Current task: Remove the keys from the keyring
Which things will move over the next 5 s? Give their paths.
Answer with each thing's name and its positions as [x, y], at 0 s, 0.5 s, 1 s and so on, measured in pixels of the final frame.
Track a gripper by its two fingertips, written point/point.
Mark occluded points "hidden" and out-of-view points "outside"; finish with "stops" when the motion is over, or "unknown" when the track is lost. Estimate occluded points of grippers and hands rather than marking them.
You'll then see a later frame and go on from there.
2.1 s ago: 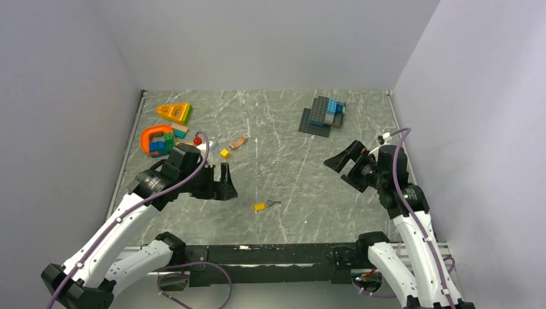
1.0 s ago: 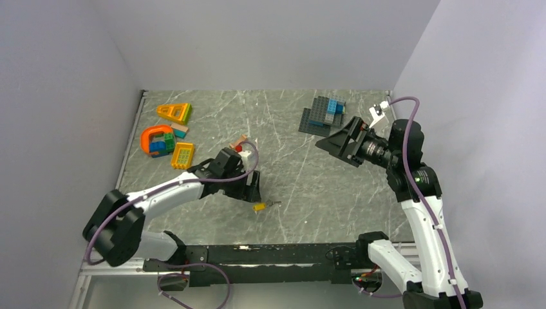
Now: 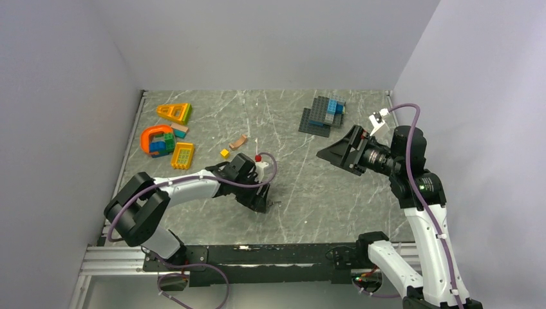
keyring with key and yellow tag: [265, 206] [265, 206] [264, 206] [263, 207] hidden hidden hidden hidden hidden hidden [277, 215]
robot's left gripper: [254, 205]/[265, 211] [257, 204]/[265, 209] [257, 204]/[262, 208] [260, 205]/[260, 205] [248, 201]/[264, 214] [257, 205]/[264, 212] [259, 208]/[261, 211] [258, 209]/[260, 211] [251, 208]/[261, 214] [263, 212]/[268, 215] [273, 213]/[277, 215]
robot's right gripper: [318, 152]/[331, 160] [319, 152]/[331, 161] [318, 151]/[330, 160] [318, 150]/[330, 160] [318, 151]/[330, 161] [318, 153]/[330, 161] [318, 153]/[329, 162] [318, 154]/[330, 162] [310, 168]/[322, 180] stops

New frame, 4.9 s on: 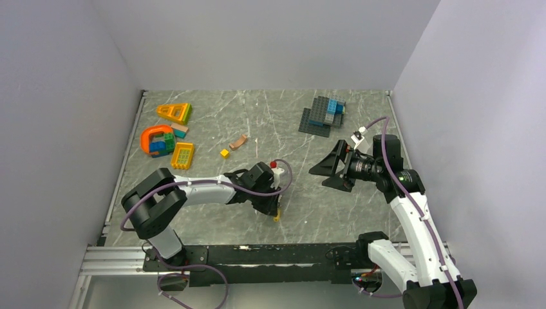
keyring with key and yellow tag: [276, 215] [281, 212] [285, 211] [285, 211] [285, 211] [284, 212] [281, 213] [281, 210] [283, 206] [283, 195] [284, 176]
robot's left gripper: [273, 213]/[276, 215] [277, 213]/[284, 216] [281, 215]/[281, 215] [256, 208]/[262, 208] [264, 219]/[272, 217] [276, 215]/[282, 213] [279, 216]/[284, 213] [281, 216]/[282, 216] [285, 213]/[285, 213] [281, 202]/[281, 202] [282, 180]/[282, 180]
robot's right gripper: [310, 170]/[322, 182] [311, 170]/[323, 181] [311, 172]/[324, 182] [303, 188]/[316, 200] [288, 196]/[298, 205] [278, 201]/[285, 209] [276, 203]/[282, 211] [276, 204]/[282, 212] [276, 197]/[284, 206] [290, 176]/[298, 184] [292, 158]/[295, 176]

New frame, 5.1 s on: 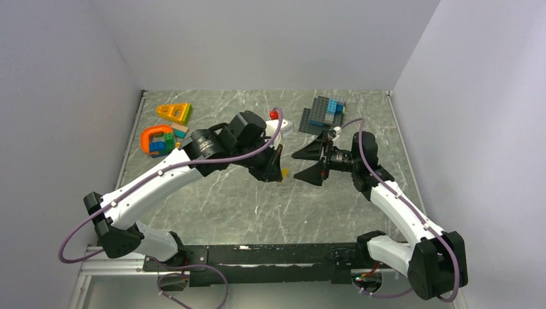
keyring with key and yellow tag: [284, 172] [282, 164] [281, 158] [281, 159] [281, 162] [281, 163] [280, 155] [285, 138] [297, 130] [310, 118] [311, 115]
robot's left gripper: [281, 179]/[281, 179] [278, 168]/[278, 168] [278, 166]/[278, 166] [279, 167]/[279, 167] [278, 169]/[278, 169] [277, 171]/[279, 172] [266, 158]/[282, 169] [257, 125]/[270, 131] [268, 121]/[276, 126] [286, 118]/[293, 123] [296, 113]/[302, 117]
robot's right gripper: [292, 155]/[294, 175] [285, 147]/[284, 171] [283, 147]/[282, 166] [281, 150]/[281, 158] [281, 153]/[281, 155] [281, 154]/[281, 154] [281, 145]/[281, 145] [285, 125]/[285, 125] [300, 118]/[300, 118] [315, 105]/[315, 105] [315, 102]/[315, 102]

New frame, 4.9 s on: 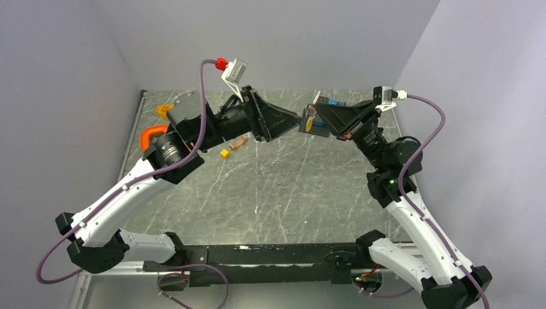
keyring with key and yellow tag: [311, 115] [311, 115] [311, 115] [311, 115] [311, 115] [306, 118] [298, 124] [288, 146] [277, 167] [275, 174] [275, 176]
robot's left gripper: [296, 114]/[302, 118] [305, 110]/[311, 113] [307, 107]/[310, 109] [308, 107]/[310, 108] [310, 108]/[312, 108] [311, 108]/[311, 108] [295, 119]/[295, 119] [271, 151]/[271, 151] [271, 164]/[271, 164] [276, 165]/[276, 165] [279, 167]/[279, 167]
robot's right gripper: [315, 103]/[315, 103] [316, 102]/[316, 102] [316, 102]/[316, 102] [316, 102]/[316, 102] [317, 102]/[317, 102] [317, 103]/[316, 103] [313, 117]/[308, 116] [298, 144]/[301, 130] [292, 160]/[291, 150] [285, 169]/[282, 161] [279, 168]/[279, 165]

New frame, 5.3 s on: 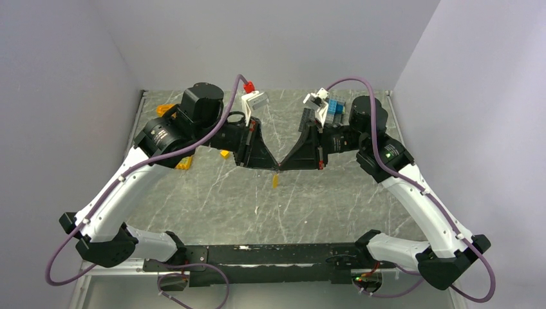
keyring with key and yellow tag: [276, 177] [276, 172] [276, 167] [276, 165] [276, 164] [276, 163] [277, 165] [276, 172] stops
robot's left gripper: [279, 167]/[279, 167] [273, 149]/[283, 160] [270, 146]/[275, 154] [272, 150]/[276, 156] [275, 153]/[276, 156] [277, 156]/[277, 156] [278, 157]/[278, 157] [275, 167]/[275, 167] stops
robot's right gripper: [279, 167]/[279, 167] [279, 165]/[279, 165] [280, 159]/[280, 159] [280, 156]/[280, 156] [280, 154]/[280, 154] [280, 154]/[280, 154] [283, 165]/[280, 152] [280, 161]/[278, 155] [282, 167]/[280, 163] stops

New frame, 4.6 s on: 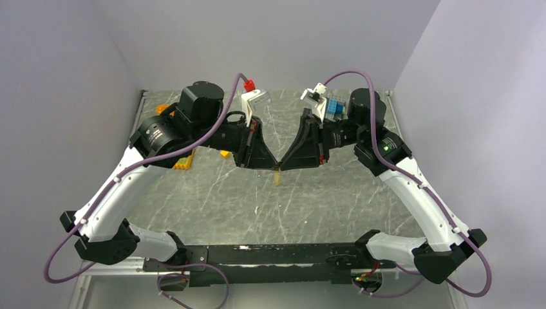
keyring with key and yellow tag: [277, 175] [278, 174] [278, 173] [278, 170] [277, 164] [277, 160] [277, 142] [271, 127] [271, 121] [275, 124] [272, 133]
robot's left gripper: [278, 166]/[278, 166] [278, 165]/[278, 165] [278, 165]/[279, 165] [272, 143]/[278, 150] [276, 151]/[279, 154] [278, 153]/[278, 153] [278, 131]/[278, 131] [255, 105]/[275, 113] [243, 113]/[260, 128] [245, 115]/[260, 126] [256, 112]/[265, 120]
robot's right gripper: [280, 167]/[279, 165] [280, 167]/[279, 166] [280, 166]/[280, 166] [281, 161]/[281, 161] [280, 156]/[280, 156] [279, 153]/[279, 153] [278, 131]/[278, 131] [272, 114]/[272, 114] [274, 110]/[274, 110] [280, 118]/[280, 118] [274, 129]/[274, 129]

